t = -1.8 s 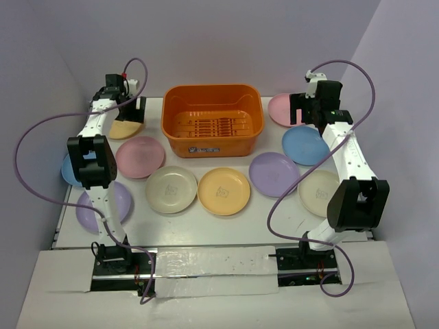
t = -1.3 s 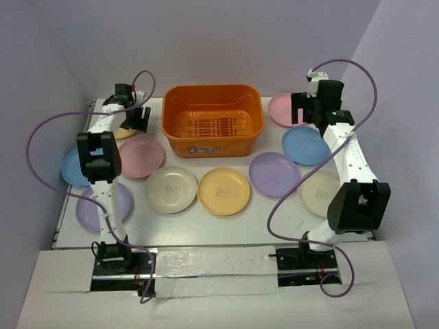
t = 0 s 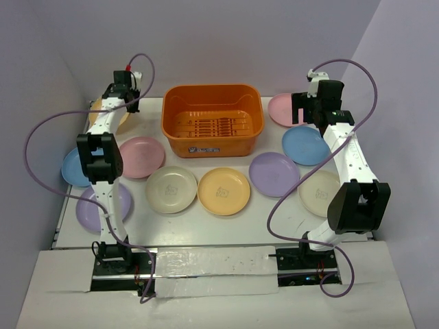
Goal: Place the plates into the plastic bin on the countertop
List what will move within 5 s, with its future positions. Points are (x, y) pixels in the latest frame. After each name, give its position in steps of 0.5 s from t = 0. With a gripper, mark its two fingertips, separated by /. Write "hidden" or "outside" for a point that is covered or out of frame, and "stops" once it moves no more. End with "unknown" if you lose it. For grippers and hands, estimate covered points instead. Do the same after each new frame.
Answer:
yellow plate: (110, 113) (153, 79) (190, 86) (202, 109) (200, 123) (200, 126) stops
pink plate: (289, 110) (289, 110) (289, 110) (289, 110) (289, 110) (289, 110) (289, 110) (289, 110) (289, 110) (287, 112) (296, 94)
robot's left gripper: (133, 109)/(133, 109) (156, 61)/(156, 61) (205, 96)/(205, 96) (217, 112)/(217, 112) (215, 126)/(216, 127) (207, 111)/(222, 121) (196, 57)/(220, 67) (158, 59)/(185, 63) (154, 73)/(180, 78) (148, 76)/(174, 81) (134, 80)/(161, 82)
robot's right gripper: (296, 116)/(320, 113) (298, 115)/(322, 113) (301, 115)/(325, 114) (304, 115)/(328, 114) (306, 115)/(330, 114) (304, 115)/(328, 114) (312, 103)/(332, 110) (308, 109)/(322, 116) (302, 116)/(312, 122) (304, 123)/(305, 124) (310, 114)/(310, 114)

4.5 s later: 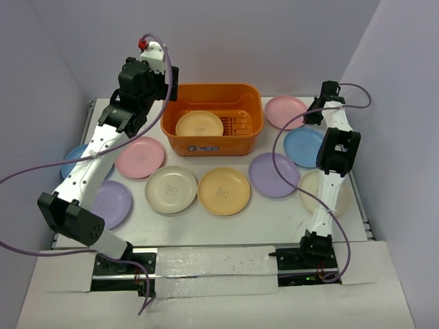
pink plate: (287, 112) (296, 92) (286, 70) (226, 96) (202, 116) (197, 126) stops
blue plate: (87, 164) (87, 164) (87, 164) (87, 164) (87, 164) (87, 164) (87, 164) (87, 164) (85, 164) (75, 149) (143, 87)
robot's left gripper: (147, 76)/(174, 82) (132, 81)/(159, 83) (124, 95)/(148, 92) (111, 108)/(135, 103) (103, 116)/(127, 110) (96, 131)/(120, 125) (96, 157)/(114, 158) (96, 168)/(110, 171) (105, 172)/(109, 173) (102, 150)/(102, 150) (159, 90)/(159, 90)
robot's right gripper: (305, 123)/(305, 123) (311, 112)/(311, 112) (304, 80)/(304, 80) (236, 92)/(236, 92) (225, 113)/(225, 113) (211, 114)/(226, 114) (211, 92)/(232, 90) (242, 86)/(263, 85) (251, 89)/(273, 88) (252, 90)/(273, 89) (269, 97)/(291, 99)

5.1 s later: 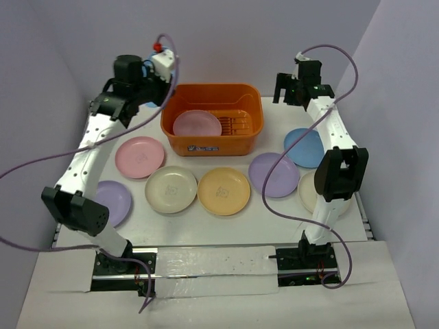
blue plate: (154, 77) (194, 113) (197, 122) (196, 125) stops
blue plate: (307, 147) (307, 147) (307, 147) (307, 147) (307, 147) (306, 147) (300, 139) (308, 99) (247, 91) (209, 109) (198, 123)
robot's left gripper: (174, 91)/(174, 91) (217, 123)/(217, 123) (213, 128)/(214, 129) (208, 108)/(225, 122) (194, 67)/(217, 75) (158, 67)/(183, 71) (145, 72)/(170, 75) (125, 85)/(149, 83) (101, 111)/(124, 106) (96, 138)/(118, 131) (105, 154)/(125, 148)
robot's right gripper: (275, 99)/(297, 101) (314, 110)/(337, 117) (324, 117)/(346, 126) (324, 122)/(344, 131) (325, 138)/(339, 144) (322, 150)/(329, 153) (320, 147)/(320, 147) (329, 114)/(329, 114) (260, 85)/(260, 85) (228, 111)/(228, 111) (214, 113)/(227, 115)

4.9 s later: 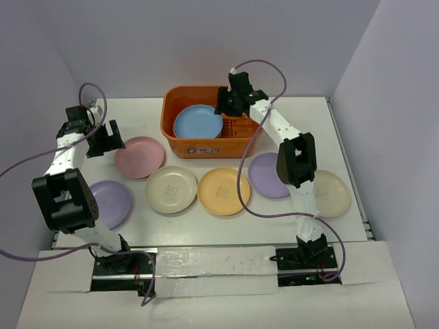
pink plate: (139, 157) (139, 157) (139, 157) (122, 142) (118, 102) (183, 96) (196, 112) (197, 121) stops
robot's left gripper: (105, 153)/(125, 147) (109, 166)/(126, 160) (118, 162)/(121, 161) (106, 150)/(106, 150) (91, 94)/(91, 94) (162, 89)/(162, 89) (174, 107)/(174, 107) (170, 104)/(186, 106) (165, 74)/(185, 77) (159, 69)/(180, 72) (148, 70)/(169, 71)
robot's right gripper: (215, 113)/(227, 115) (212, 105)/(231, 106) (261, 92)/(283, 95) (293, 119)/(315, 124) (309, 136)/(331, 142) (282, 143)/(304, 141) (301, 150)/(323, 152) (320, 177)/(340, 185) (338, 190)/(357, 201) (341, 201)/(353, 208) (341, 200)/(342, 201)

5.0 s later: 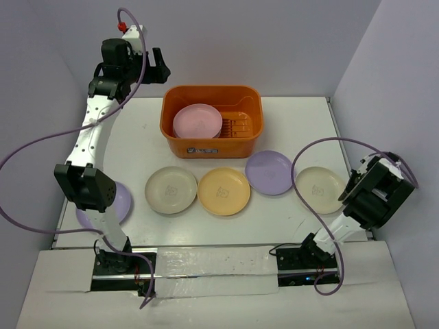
cream plate: (320, 190) (324, 162) (280, 113) (221, 94) (202, 113) (198, 121) stops
purple plate: (104, 206) (104, 206) (104, 206) (104, 206) (104, 206) (104, 206) (104, 206) (104, 200) (106, 178) (155, 104) (184, 93)
robot's left gripper: (148, 70)/(169, 71) (136, 81)/(157, 79) (97, 104)/(118, 98) (82, 138)/(105, 133) (87, 158)/(106, 156) (94, 165)/(106, 169) (95, 178)/(102, 186) (101, 189)/(102, 190) (92, 165)/(92, 165) (114, 92)/(114, 92) (164, 89)/(164, 89)
robot's right gripper: (341, 200)/(342, 201) (355, 181)/(356, 181) (304, 129)/(304, 130) (234, 84)/(235, 84) (222, 111)/(225, 112) (209, 111)/(228, 112) (224, 97)/(245, 95) (263, 105)/(285, 106) (304, 120)/(325, 127) (299, 145)/(320, 150) (297, 150)/(318, 155)

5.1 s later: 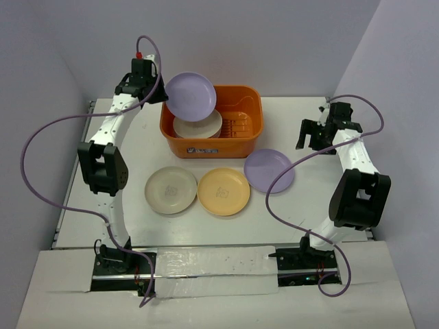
purple plate: (190, 97) (197, 120) (197, 120) (193, 117) stops
purple plate: (269, 171) (269, 171) (269, 171) (265, 161) (283, 138) (237, 89) (203, 104) (198, 109) (193, 114) stops
cream plate: (171, 190) (171, 190) (171, 190) (171, 190) (171, 190) (171, 190) (171, 190) (171, 190) (171, 190) (162, 180) (131, 156)
robot's left gripper: (167, 98)/(167, 98) (165, 100)/(184, 98) (155, 63)/(177, 64) (121, 83)/(145, 81) (112, 125)/(133, 121) (121, 160)/(141, 160) (121, 168)/(141, 167) (131, 172)/(150, 171) (146, 180)/(154, 179) (142, 183)/(142, 183) (110, 135)/(110, 135)
robot's right gripper: (297, 148)/(318, 152) (288, 146)/(309, 148) (281, 159)/(295, 160) (286, 159)/(286, 159) (328, 142)/(328, 142) (256, 77)/(256, 77) (223, 104)/(223, 104) (207, 104)/(225, 105) (235, 107)/(256, 102) (252, 160)/(271, 150) (252, 166)/(271, 159)

